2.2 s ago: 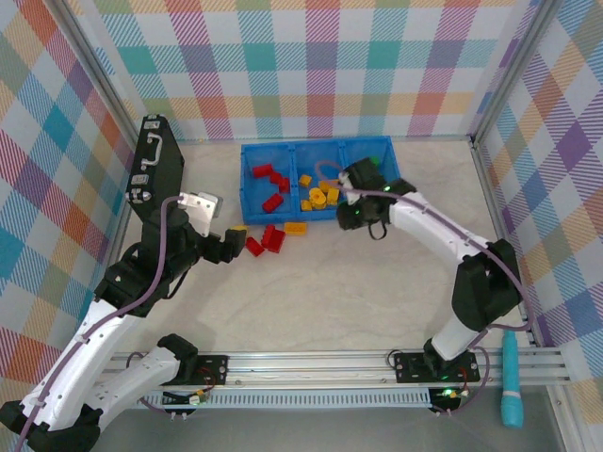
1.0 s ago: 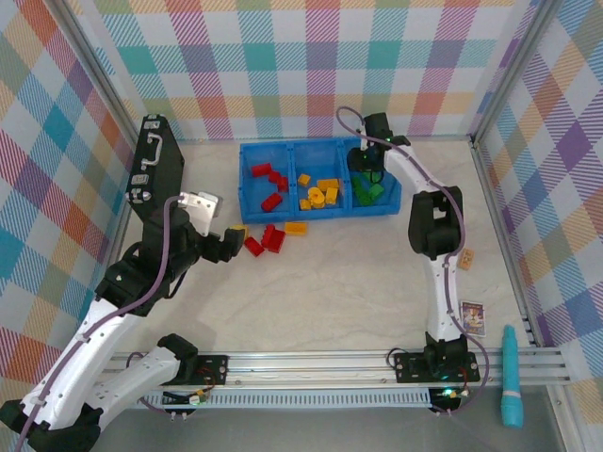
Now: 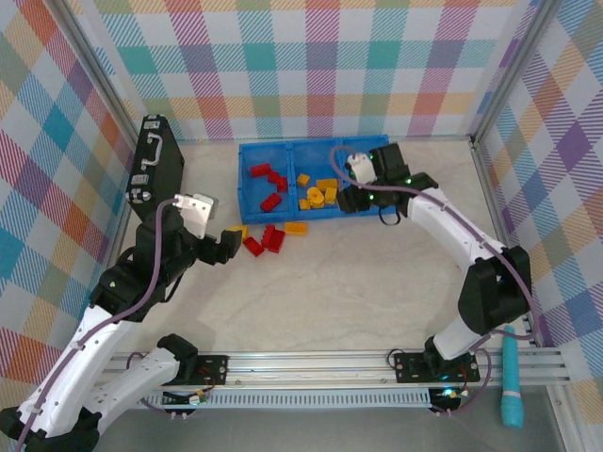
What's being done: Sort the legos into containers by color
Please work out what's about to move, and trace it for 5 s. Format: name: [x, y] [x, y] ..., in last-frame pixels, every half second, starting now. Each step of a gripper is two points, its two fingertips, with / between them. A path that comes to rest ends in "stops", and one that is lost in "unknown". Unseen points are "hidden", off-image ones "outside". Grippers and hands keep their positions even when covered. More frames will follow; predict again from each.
long yellow lego brick: [295, 228] [295, 228] [295, 228] [295, 228] [295, 228] [295, 228] [295, 228] [297, 234] [301, 241] [306, 247] [313, 249]
red lego brick: [276, 241] [276, 241] [276, 241] [276, 241] [276, 241] [276, 241] [276, 241] [280, 253] [285, 269] [288, 278] [288, 278]
robot's right gripper: [340, 201]/[355, 194] [308, 240]/[331, 236] [285, 232]/[315, 233] [281, 229]/[312, 229] [281, 224]/[309, 225] [283, 224]/[306, 224] [284, 224]/[311, 224] [290, 226]/[314, 225] [297, 236]/[318, 235] [301, 246]/[326, 244] [308, 247]/[318, 246]

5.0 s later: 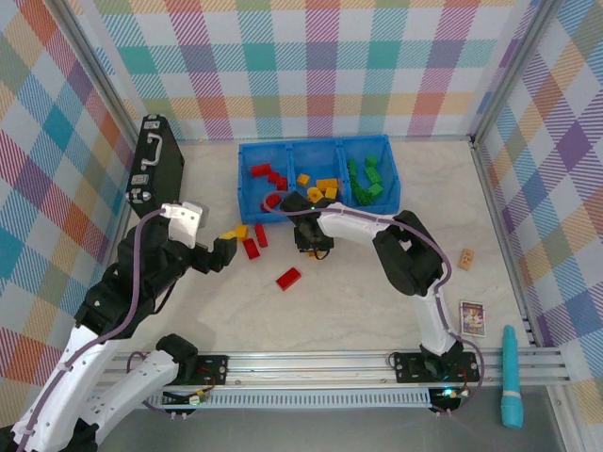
long yellow lego brick: [313, 249] [322, 231] hidden hidden hidden [314, 170] stops
robot's left gripper: [198, 217]/[233, 232] [198, 217]/[233, 232] [205, 217]/[239, 232] [229, 230]/[259, 244] [264, 261]/[291, 276] [273, 271]/[298, 287] [282, 276]/[294, 284] [286, 262]/[294, 267] [265, 200]/[275, 203] [263, 191]/[274, 193] [254, 189]/[272, 191]
robot's right gripper: [308, 247]/[318, 246] [318, 229]/[328, 226] [315, 174]/[325, 172] [311, 167]/[324, 163] [313, 168]/[326, 164] [328, 148]/[347, 142] [357, 176]/[378, 169] [372, 193]/[394, 188] [377, 233]/[398, 231] [379, 249]/[399, 247] [380, 252]/[401, 250]

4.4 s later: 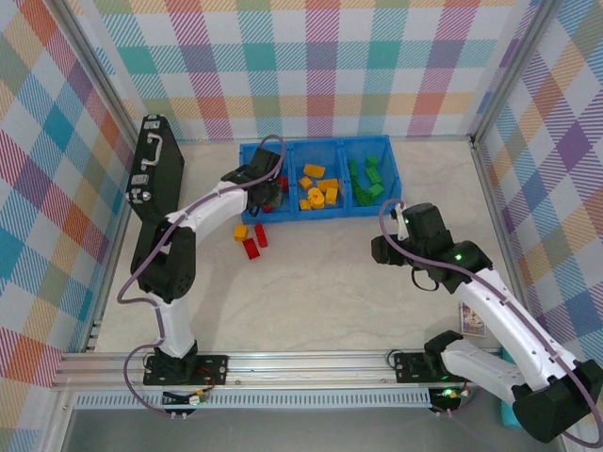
robot's left gripper: [264, 192]/[273, 194] [259, 187]/[276, 189] [247, 216]/[266, 216] [251, 234]/[269, 233] [251, 242]/[268, 241] [256, 235]/[271, 234] [261, 232]/[268, 232] [255, 235]/[270, 235] [257, 235]/[270, 235] [261, 235]/[270, 235] [264, 234]/[270, 234]
robot's right gripper: [377, 245]/[398, 243] [380, 252]/[401, 250] [378, 251]/[399, 249] [378, 253]/[399, 251] [379, 257]/[399, 255] stops

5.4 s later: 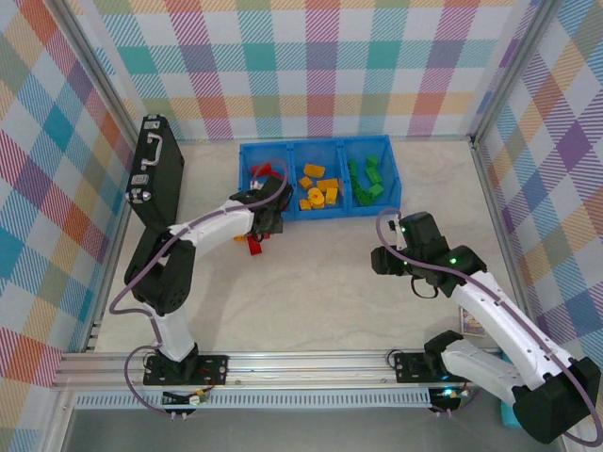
narrow red lego brick: [265, 230] [267, 195] stops
red lego brick: [254, 245] [254, 245] [254, 245] [254, 245] [254, 245] hidden hidden hidden hidden hidden [270, 184]
robot's left gripper: [261, 224]/[267, 224] [260, 185]/[266, 185] [256, 180]/[272, 179] [241, 206]/[261, 203] [242, 241]/[262, 239] [248, 250]/[263, 248] [254, 242]/[263, 241] [262, 188]/[271, 187] [260, 178]/[279, 174] [172, 138]/[205, 128] [167, 195]/[201, 189]
robot's right gripper: [377, 258]/[398, 256] [377, 258]/[398, 256] [378, 257]/[399, 255] [374, 255]/[394, 253] [372, 254]/[392, 252] [372, 254]/[392, 252] [371, 255]/[391, 253] [368, 255]/[388, 253] [351, 261]/[371, 258] [256, 257]/[282, 250] [217, 241]/[245, 235]

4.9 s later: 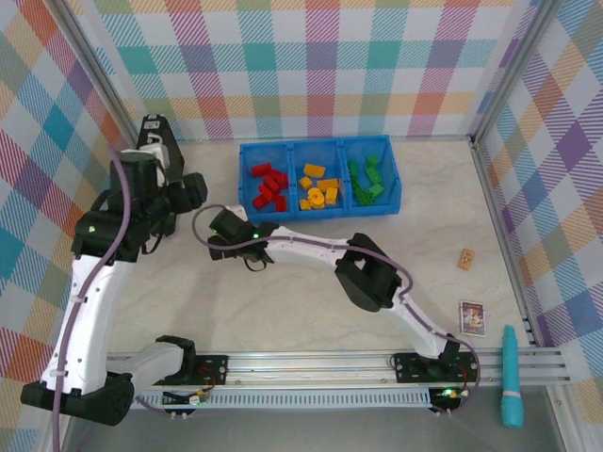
robot's left gripper: [162, 190]/[196, 182] [155, 199]/[192, 193] [155, 198]/[192, 193] [158, 209]/[195, 204] [170, 212]/[205, 208] [187, 220]/[220, 217] [186, 224]/[222, 219] [173, 229]/[208, 224] [180, 231]/[214, 226] [192, 216]/[223, 215] [193, 220]/[224, 218]
robot's right gripper: [219, 245]/[247, 238] [232, 240]/[259, 234] [242, 232]/[258, 230] [268, 244]/[278, 242] [306, 204]/[317, 201] [318, 188]/[329, 185] [308, 187]/[330, 181] [344, 192]/[378, 179] [387, 234]/[424, 229] [406, 223]/[442, 224] [386, 224]/[417, 218]

